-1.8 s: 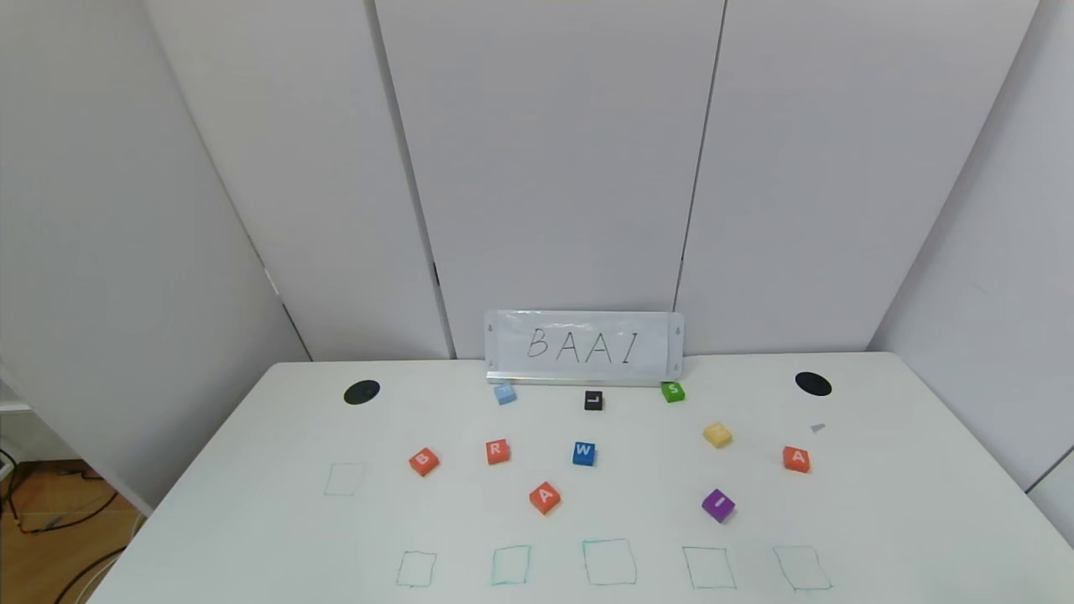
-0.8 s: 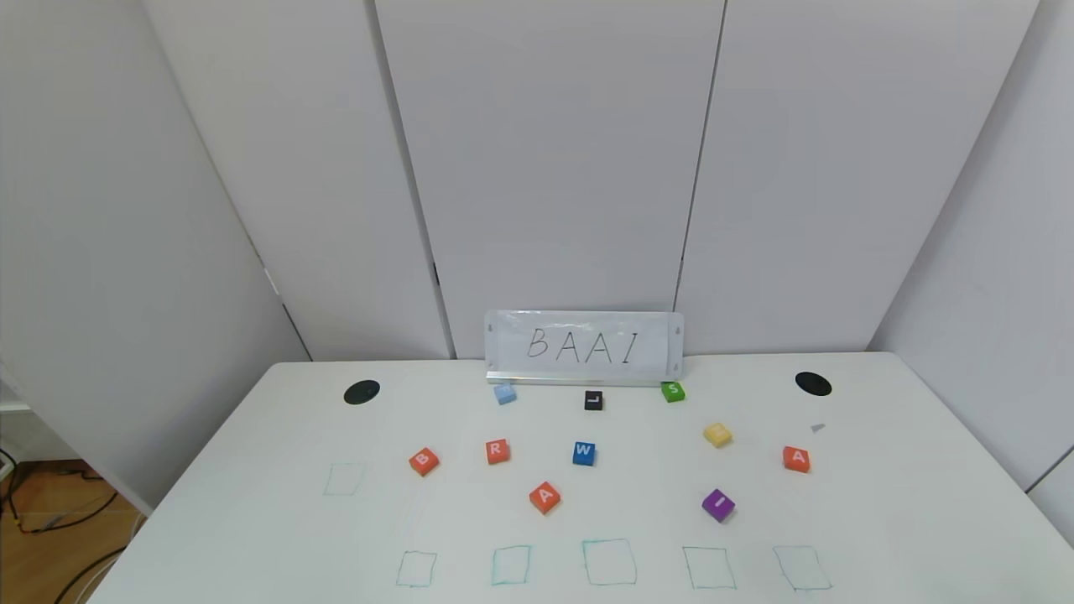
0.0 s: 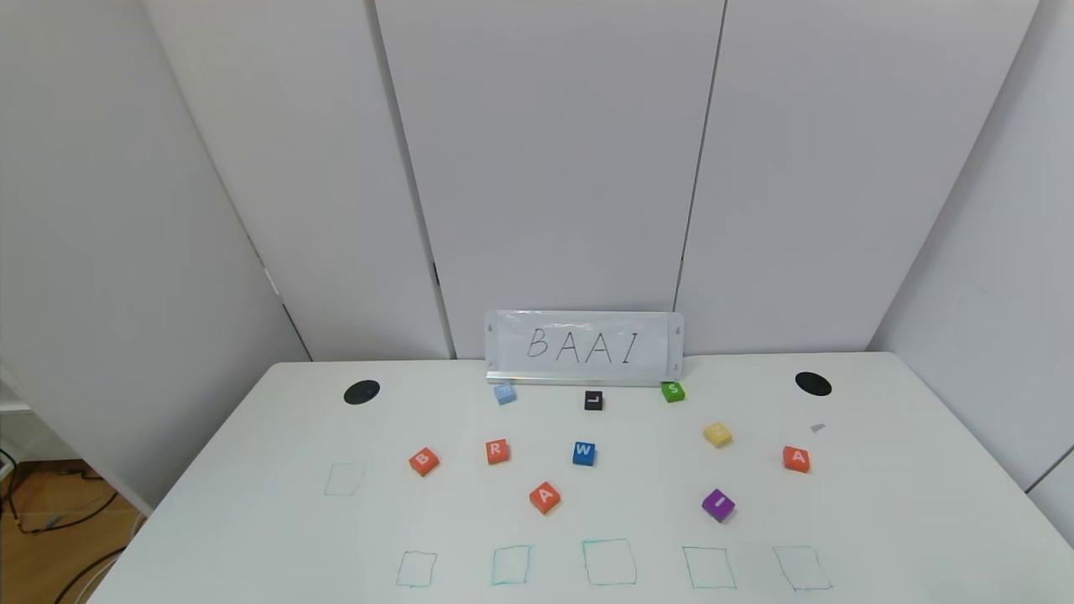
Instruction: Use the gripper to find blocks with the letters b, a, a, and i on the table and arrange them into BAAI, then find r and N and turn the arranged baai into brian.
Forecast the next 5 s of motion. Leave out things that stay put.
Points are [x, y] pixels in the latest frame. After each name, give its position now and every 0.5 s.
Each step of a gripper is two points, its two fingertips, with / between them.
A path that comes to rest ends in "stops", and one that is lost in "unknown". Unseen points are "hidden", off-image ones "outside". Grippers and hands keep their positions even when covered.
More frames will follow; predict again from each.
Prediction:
left gripper: outside outside outside outside outside [175, 346]/[172, 340] [320, 348]/[316, 345] [355, 371]/[350, 367] [390, 393]/[385, 390] [410, 408]/[393, 401] [427, 423]/[397, 410]
right gripper: outside outside outside outside outside [989, 273]/[993, 267] [835, 292]/[838, 287] [788, 323]/[792, 318] [741, 355]/[745, 350] stops

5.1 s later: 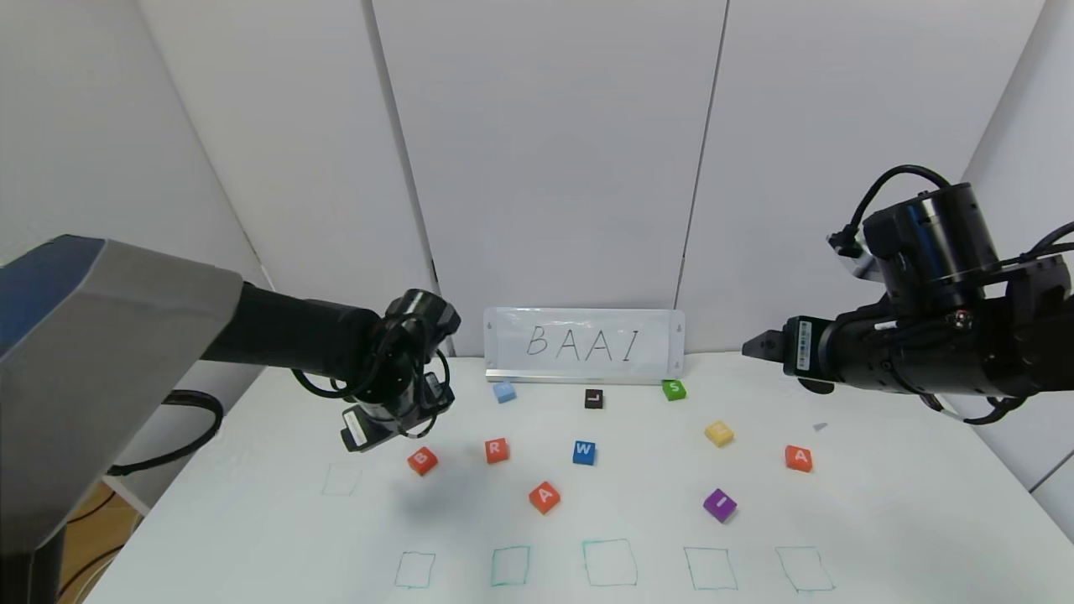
left gripper: [430, 424]/[398, 411] [434, 441]/[401, 425] [437, 458]/[404, 439] [440, 468]/[406, 448] [436, 470]/[409, 451] [433, 468]/[414, 454] [433, 468]/[414, 455] [425, 463]/[405, 451] [421, 465]/[398, 456] [418, 469]/[393, 465] [414, 485]/[387, 483]

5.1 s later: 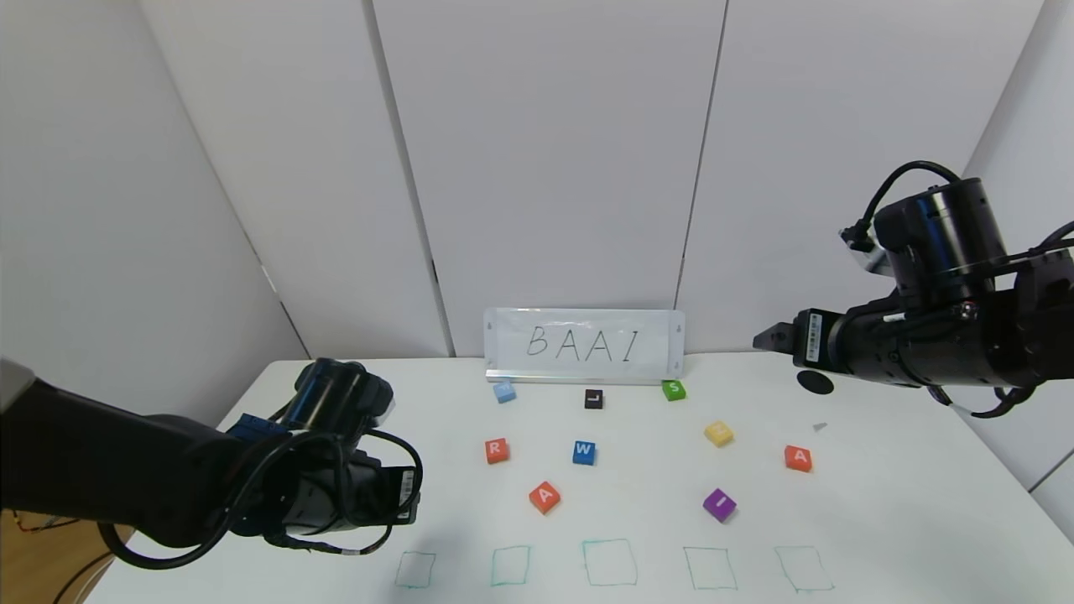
left gripper: [413, 493]/[386, 492] [413, 528]/[385, 526] [421, 549]/[393, 547] [426, 555]/[397, 554] [428, 560]/[399, 559] [428, 562]/[399, 560] [428, 562]/[399, 560] [443, 565]/[390, 562] [453, 563]/[381, 560] [453, 557]/[377, 554] [450, 550]/[375, 547]

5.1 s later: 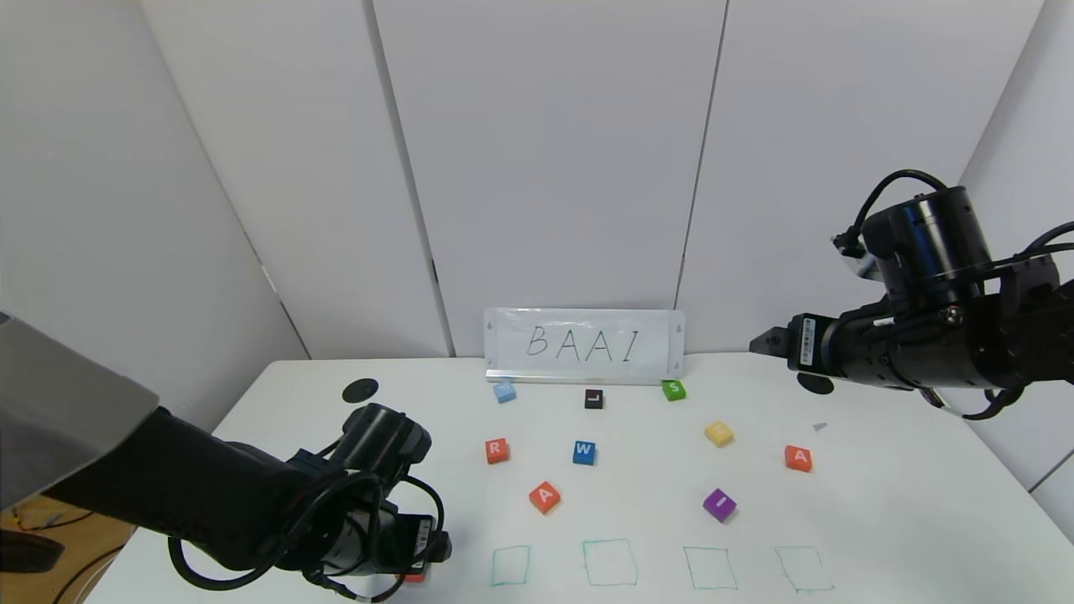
left gripper: [450, 549]/[374, 545] [466, 511]/[394, 507] [512, 475]/[443, 466] [554, 454]/[498, 435] [566, 463]/[517, 436] [567, 487]/[522, 457] [566, 495]/[523, 467] [564, 503]/[523, 478] [558, 508]/[522, 486] [550, 511]/[520, 494] [543, 515]/[519, 502]

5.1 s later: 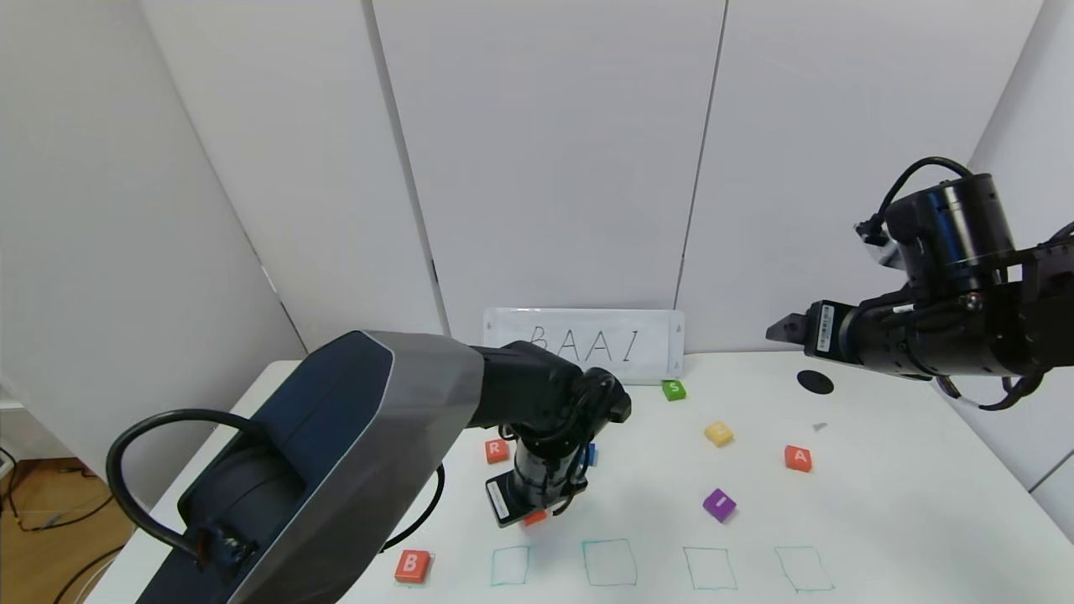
red letter A block: [530, 510] [516, 520] [508, 532] hidden hidden hidden hidden hidden hidden hidden hidden
left gripper: [542, 515]/[519, 503] [528, 524]/[504, 515] [521, 540]/[493, 538] [519, 553]/[490, 555] [520, 560]/[492, 562] [520, 560]/[492, 562] [522, 560]/[493, 562] [522, 559]/[493, 561] [530, 557]/[487, 559] [541, 555]/[480, 558] [551, 552]/[473, 556]

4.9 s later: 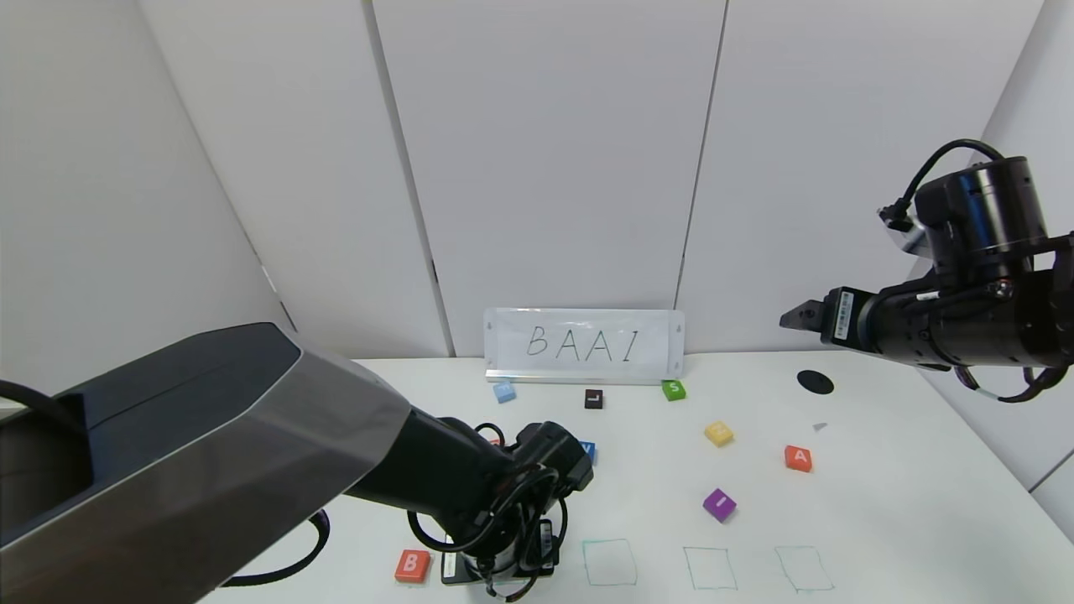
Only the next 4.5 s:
left gripper: [550, 554]/[473, 557] [554, 541]/[474, 544] [538, 513]/[461, 514] [502, 470]/[437, 468] [472, 440]/[434, 435] [419, 419]/[416, 414] [412, 420]/[409, 415] [406, 421]/[403, 416] [410, 427]/[406, 421] [413, 429]/[409, 424]
right gripper: [780, 322]/[784, 317] [780, 322]/[784, 317] [780, 324]/[784, 319] [779, 326]/[782, 321] [771, 339]/[776, 334] [764, 361]/[774, 353] [768, 395]/[786, 381] [772, 427]/[797, 409] [771, 441]/[803, 421] [769, 449]/[815, 435]

